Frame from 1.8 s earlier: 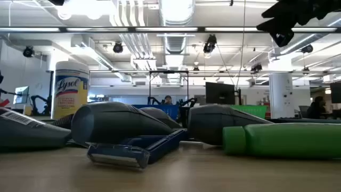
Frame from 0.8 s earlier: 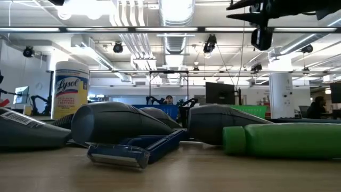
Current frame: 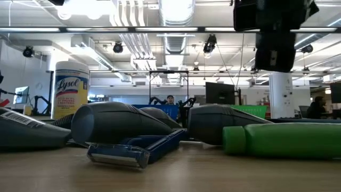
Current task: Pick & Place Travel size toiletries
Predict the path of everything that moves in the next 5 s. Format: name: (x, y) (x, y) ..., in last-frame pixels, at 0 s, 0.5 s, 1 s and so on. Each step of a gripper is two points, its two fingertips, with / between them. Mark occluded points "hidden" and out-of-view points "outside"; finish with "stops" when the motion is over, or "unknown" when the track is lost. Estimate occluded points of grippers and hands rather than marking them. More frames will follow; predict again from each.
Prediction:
green travel bottle: (290, 141) (290, 141) (289, 106) (288, 70) (270, 49) (201, 75) hidden hidden hidden hidden hidden
robot's left gripper: outside outside outside outside outside outside outside outside outside (102, 1)/outside (67, 86)/(57, 80)
robot's right gripper: (266, 27)/(265, 47) outside/(315, 95) (323, 135)/(281, 142) (316, 152)/(292, 151) (241, 27)/(245, 39) (193, 85)/(202, 89) (184, 87)/(199, 95) (185, 74)/(202, 85) (188, 66)/(203, 78) (232, 57)/(244, 69) (250, 55)/(257, 63)

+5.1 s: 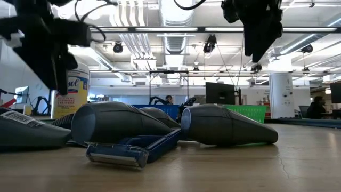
green travel bottle: hidden (54, 122) (57, 122) (116, 71) (139, 42) (155, 50) (159, 46) (180, 55) (201, 78) (209, 100) hidden
robot's left gripper: (64, 96)/(55, 92) (73, 125)/(64, 126) (71, 135)/(64, 138) (116, 80)/(117, 74) (141, 51)/(141, 48) (155, 57)/(156, 57) (159, 53)/(159, 52) (159, 49)/(159, 47) (104, 72)/(105, 63) (55, 101)/(44, 87) (53, 118)/(37, 111)
robot's right gripper: (248, 56)/(255, 63) (245, 59)/(251, 64) (241, 58)/(247, 63) (229, 51)/(240, 57) (174, 15)/(184, 33) (157, 22)/(172, 45) (159, 33)/(171, 50) (164, 40)/(169, 46) (197, 71)/(204, 73) (191, 90)/(204, 89) (196, 76)/(214, 75)

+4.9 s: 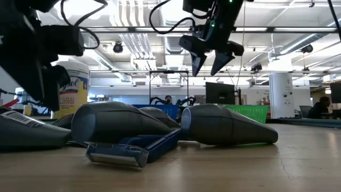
green travel bottle: hidden hidden (60, 108) (120, 51) (144, 46) (159, 50) (168, 61) (182, 85) (194, 108) stops
robot's left gripper: (56, 110)/(41, 100) (44, 145)/(30, 149) (56, 115)/(49, 115) (115, 62)/(115, 59) (142, 57)/(143, 56) (148, 56)/(149, 56) (144, 60)/(146, 58) (104, 87)/(105, 84) (62, 111)/(46, 101) (83, 112)/(71, 105) (83, 147)/(72, 147)
robot's right gripper: (195, 76)/(212, 75) (198, 78)/(214, 76) (174, 58)/(190, 73) (148, 31)/(163, 55) (147, 31)/(163, 55) (152, 37)/(162, 52) (162, 50)/(167, 56) (196, 84)/(202, 85) (194, 98)/(206, 95) (194, 81)/(210, 79) (202, 83)/(216, 79)

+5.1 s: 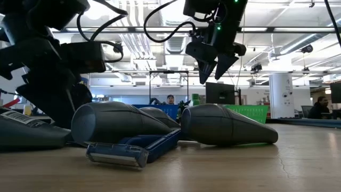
dark gray travel bottle: (72, 126) (118, 81) (143, 75) hidden hidden hidden hidden hidden hidden hidden hidden
blue disposable razor: (93, 140) (93, 140) (93, 140) (93, 140) (93, 140) (93, 140) (93, 140) hidden (149, 75) (156, 92) hidden
robot's left gripper: (85, 148)/(75, 148) (113, 101)/(113, 100) (150, 87)/(153, 84) (149, 98)/(160, 90) (105, 94)/(103, 84) (105, 115)/(114, 106) (108, 131)/(129, 130) (116, 136)/(129, 140) (140, 77)/(145, 76) (154, 92)/(162, 90) (142, 86)/(153, 84)
robot's right gripper: (203, 83)/(216, 79) (209, 61)/(220, 60) (209, 57)/(222, 58) (211, 58)/(225, 59) (210, 61)/(224, 62) (220, 66)/(237, 69) (227, 66)/(241, 67) (228, 66)/(240, 66) (231, 52)/(243, 55) (232, 41)/(248, 46) (233, 45)/(251, 49)

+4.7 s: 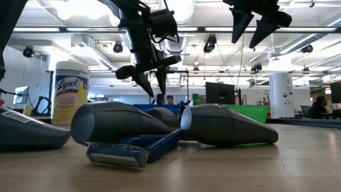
dark gray bottle with barcode: (22, 131) (22, 131) (22, 131) (22, 131) (32, 118) (76, 73) (106, 85) hidden hidden hidden hidden
robot's left gripper: (152, 96)/(163, 94) (131, 78)/(139, 76) (33, 78)/outside (18, 118)/outside (7, 145)/outside (82, 75)/(97, 66) (105, 96)/(119, 89) (103, 99)/(121, 90) (114, 64)/(121, 45) (93, 64)/(95, 40) (94, 64)/(93, 42)
robot's right gripper: (233, 44)/(250, 48) (233, 46)/(251, 50) (240, 54)/(255, 57) (236, 53)/(252, 57) (235, 53)/(253, 57) (236, 53)/(252, 57) (234, 53)/(251, 57) (232, 52)/(251, 57) (240, 48)/(248, 60) (272, 88)/(241, 94) (253, 113)/(221, 117)

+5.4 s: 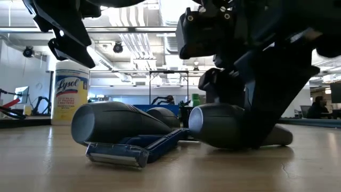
dark gray travel bottle: (238, 127) (254, 127) (259, 127) (264, 127) (211, 59) (191, 22) (190, 13) (189, 11) (186, 14) (185, 19) (186, 17)
robot's left gripper: (93, 65)/(90, 44) (89, 66)/(83, 45) (89, 67)/(84, 45) (89, 65)/(78, 44) (142, 25)/(120, 27) (183, 17)/(167, 31) (186, 16)/(174, 28) (185, 13)/(175, 24) (188, 5)/(177, 18) (187, 11)/(177, 23) (187, 11)/(177, 23)
robot's right gripper: (252, 144)/(227, 141) (281, 153)/(242, 141) (310, 173)/(261, 154) (291, 153)/(264, 145) (223, 62)/(216, 80) (199, 20)/(193, 46) (200, 9)/(193, 38) (198, 10)/(192, 39) (194, 16)/(189, 44) (195, 14)/(189, 43) (197, 7)/(190, 38)

